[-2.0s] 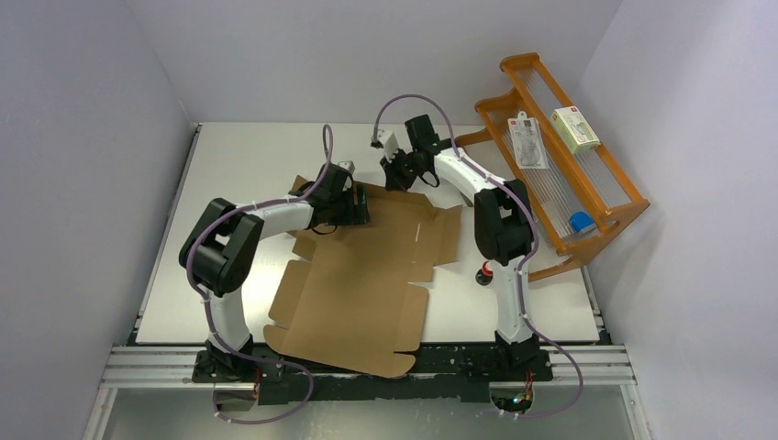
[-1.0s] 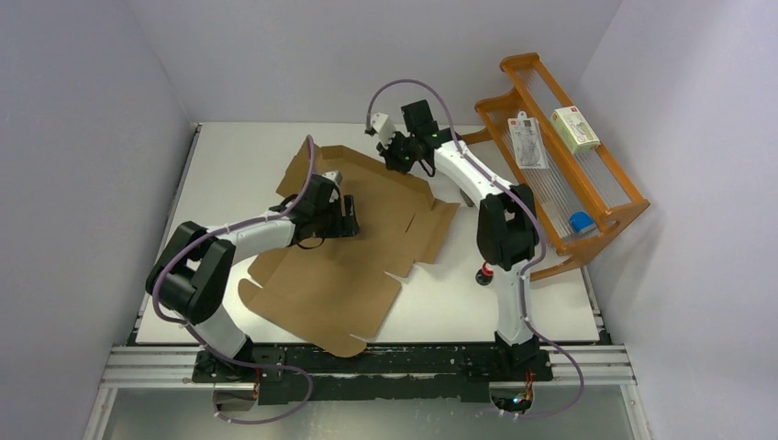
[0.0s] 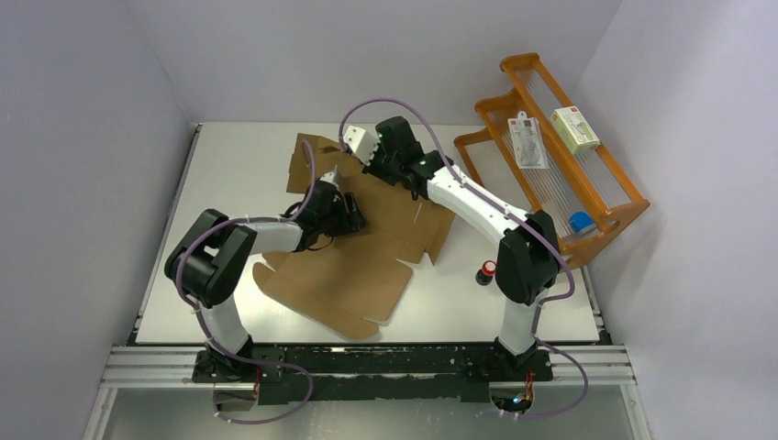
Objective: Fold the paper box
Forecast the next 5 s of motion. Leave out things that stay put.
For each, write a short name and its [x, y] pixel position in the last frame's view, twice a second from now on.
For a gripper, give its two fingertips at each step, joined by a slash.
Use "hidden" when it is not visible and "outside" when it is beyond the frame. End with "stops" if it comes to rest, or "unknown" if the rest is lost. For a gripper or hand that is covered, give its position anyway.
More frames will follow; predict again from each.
brown cardboard box: [350, 239] [349, 242] [348, 243] [348, 244] [350, 245] [350, 243] [354, 245] [363, 253] [367, 250] [372, 241] [379, 249]
robot's left gripper: [350, 228]/[368, 224] [352, 227]/[370, 223] [299, 194]/[320, 185] [258, 194]/[281, 184] [274, 160]/[293, 160] [291, 160]/[303, 162] [299, 168]/[299, 168] [295, 184]/[295, 184] [295, 189]/[295, 189] [298, 179]/[298, 179] [308, 191]/[308, 191]

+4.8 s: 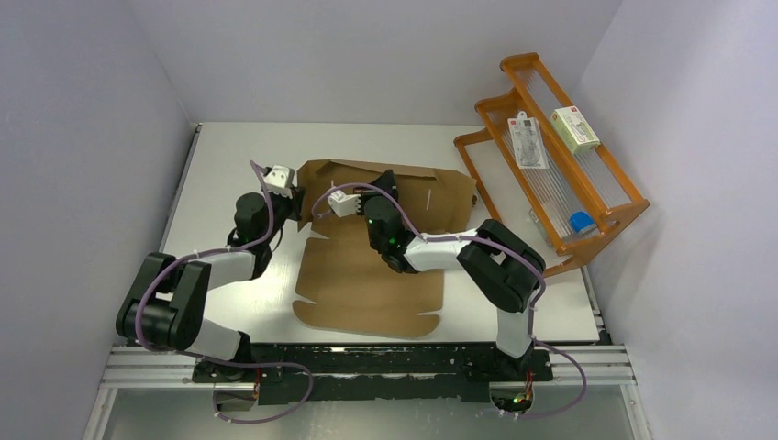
brown cardboard box: [378, 246] [382, 256] [385, 261] [377, 244] stops
robot's left gripper: [307, 188]/[307, 189] [309, 199]/[310, 199] [309, 207]/[309, 207] [316, 200]/[317, 201] [321, 204]/[322, 204] [321, 211]/[323, 211] [323, 220]/[325, 220] [316, 223]/[326, 225] [283, 208]/[305, 210] [276, 211]/[300, 211] [298, 211]/[320, 215]
robot's right gripper: [387, 171]/[387, 171] [387, 187]/[387, 186] [387, 192]/[387, 191] [378, 171]/[378, 171] [379, 179]/[380, 178] [375, 191]/[375, 190] [374, 196]/[375, 194] stops

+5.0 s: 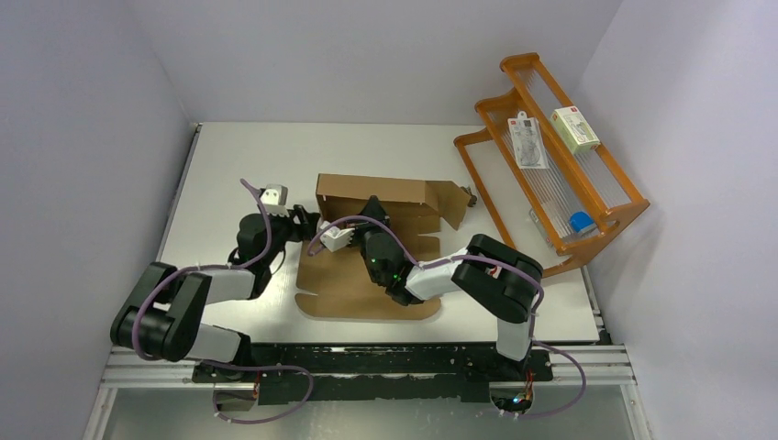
brown cardboard box: [377, 244] [386, 238] [394, 232] [393, 232] [393, 232] [390, 234] [384, 224] [377, 210] [366, 217] stops
robot's left gripper: [299, 211]/[320, 214] [310, 202]/[331, 209] [311, 202]/[333, 209] [301, 180]/[326, 181] [301, 192]/[324, 192] [301, 194]/[324, 196] [302, 194]/[324, 196] [287, 183]/[310, 183] [269, 187]/[294, 184] [254, 185]/[278, 181] [273, 168]/[293, 170]
robot's right gripper: [370, 199]/[370, 197] [368, 202]/[369, 200] [368, 204]/[370, 195] [403, 162]/[424, 134] [415, 162]/[435, 139] [420, 170]/[435, 152] [428, 168]/[429, 167] [421, 145]/[421, 144] [399, 150]/[399, 150] [389, 155]/[389, 155] [389, 160]/[389, 160]

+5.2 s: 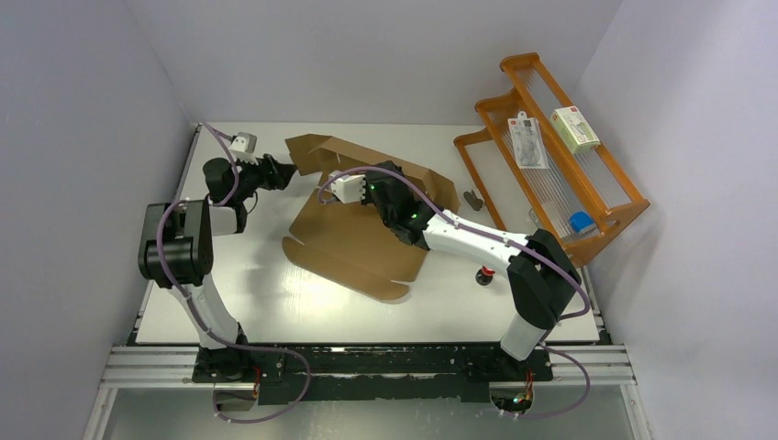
brown cardboard box: [366, 215] [366, 218] [362, 219] [355, 234] [351, 244] [350, 249] stops
robot's left gripper: [280, 162]/[298, 167] [290, 151]/[300, 156] [295, 157]/[295, 157] [292, 170]/[292, 170] [303, 194]/[303, 194] [308, 210]/[309, 210] [310, 210]/[310, 210] [310, 210]/[311, 210] [308, 211]/[311, 212] [293, 203]/[305, 206] [272, 195]/[289, 197]
robot's right gripper: [387, 162]/[387, 162] [385, 165]/[385, 165] [384, 165]/[384, 165] [381, 167]/[381, 167] [378, 182]/[378, 182] [374, 195]/[374, 195] [375, 196]/[375, 196] [372, 198]/[372, 197] stops

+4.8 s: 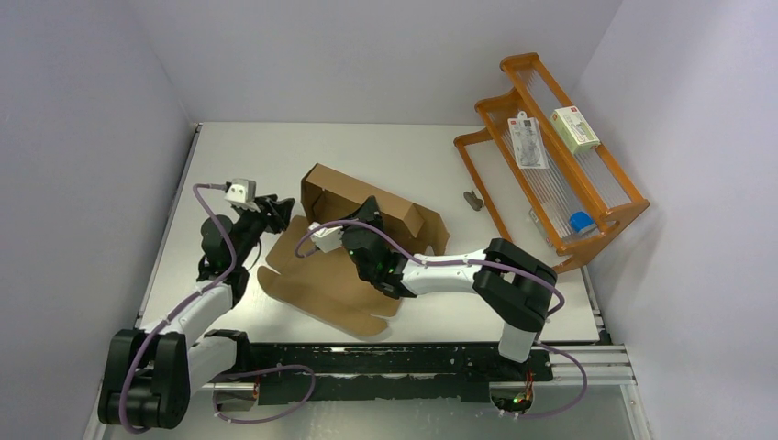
robot's left gripper: [277, 195]/[293, 199] [284, 197]/[301, 202] [296, 194]/[312, 202] [306, 186]/[321, 196] [310, 184]/[323, 190] [314, 184]/[320, 185] [309, 186]/[314, 186] [303, 193]/[309, 191] [294, 200]/[306, 195] [283, 213]/[303, 207] [288, 204]/[302, 202]

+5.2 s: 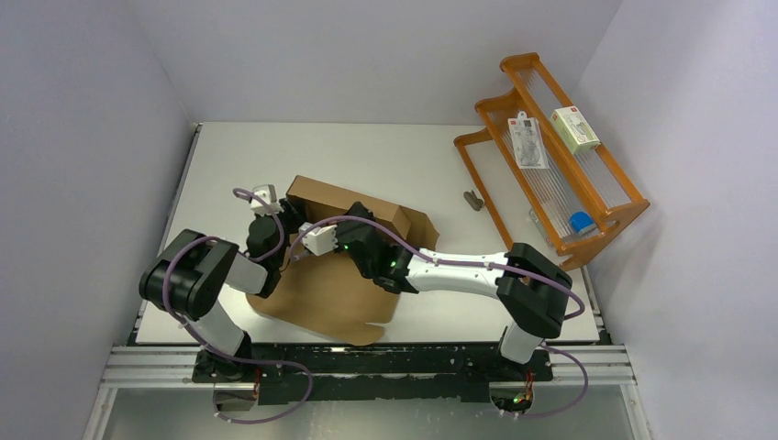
robot's left gripper: [290, 202]/[303, 200] [292, 201]/[301, 197] [286, 206]/[296, 201] [267, 210]/[289, 200] [255, 226]/[282, 214] [248, 200]/[281, 185] [253, 200]/[283, 188] [268, 202]/[290, 193] [271, 209]/[288, 202] [264, 214]/[284, 207] [247, 201]/[277, 194]
robot's right gripper: [355, 205]/[355, 205] [354, 205]/[354, 205] [351, 205]/[351, 205] [354, 213]/[355, 203] [355, 221]/[365, 194] [362, 221]/[396, 198] [380, 207]/[414, 208] [373, 202]/[395, 207] [370, 200]/[382, 203] [370, 188]/[385, 190] [398, 212]/[417, 214]

